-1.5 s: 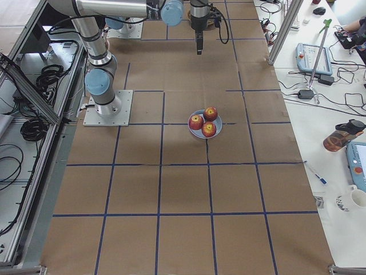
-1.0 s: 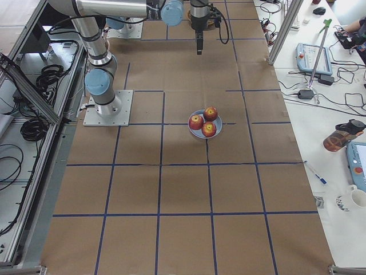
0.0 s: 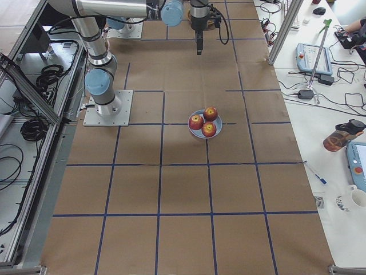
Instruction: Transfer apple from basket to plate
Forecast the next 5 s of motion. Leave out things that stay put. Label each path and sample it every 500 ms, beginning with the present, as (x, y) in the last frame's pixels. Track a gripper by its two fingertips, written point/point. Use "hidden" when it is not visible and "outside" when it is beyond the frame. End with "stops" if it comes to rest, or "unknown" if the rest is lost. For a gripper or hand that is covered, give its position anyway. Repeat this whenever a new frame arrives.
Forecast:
robot's left gripper: outside outside outside/(199, 2) (208, 3)/(205, 10) (209, 8)/(205, 14) (206, 14)/(202, 20) (206, 17)/(202, 23) (205, 19)/(203, 23) (206, 17)/(205, 20) (202, 34)/(202, 39) (202, 52)/(202, 57)

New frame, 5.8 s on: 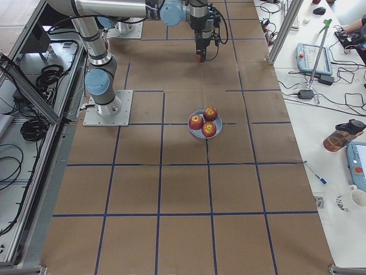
robot's left gripper: (202, 57)/(203, 63) (202, 58)/(202, 64) (202, 56)/(203, 65) (204, 44)/(205, 53) (201, 12)/(200, 20) outside stops
robot's right gripper: (198, 43)/(198, 54) (198, 43)/(198, 54) (198, 43)/(198, 54) (198, 43)/(199, 54) (200, 41)/(201, 52) (202, 35)/(202, 46) (205, 33)/(205, 42) (203, 41)/(203, 50) (202, 54)/(202, 62) (202, 56)/(201, 65) (203, 58)/(202, 63)

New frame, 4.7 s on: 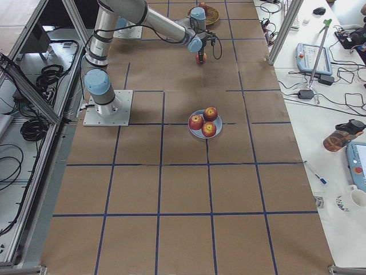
red-yellow apple: (201, 58) (203, 54) (206, 52) (210, 62) (210, 81) (208, 102) (206, 112) (206, 114) (206, 116) stops
robot's right gripper: (202, 56)/(202, 64) (203, 57)/(203, 63) (207, 50)/(207, 56) (211, 59)/(211, 64) (212, 82)/(212, 88) (209, 102)/(209, 110) (207, 111)/(208, 118) (205, 114)/(205, 122) (209, 108)/(211, 121) (214, 83)/(216, 96) (203, 52)/(203, 64)

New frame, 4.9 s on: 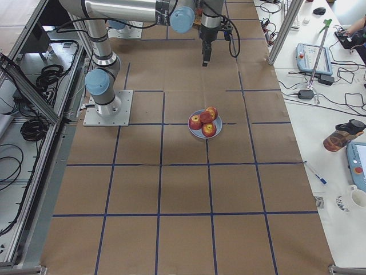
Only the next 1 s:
robot's right gripper: (204, 55)/(205, 66) (194, 42)/(195, 53) (192, 42)/(192, 53)

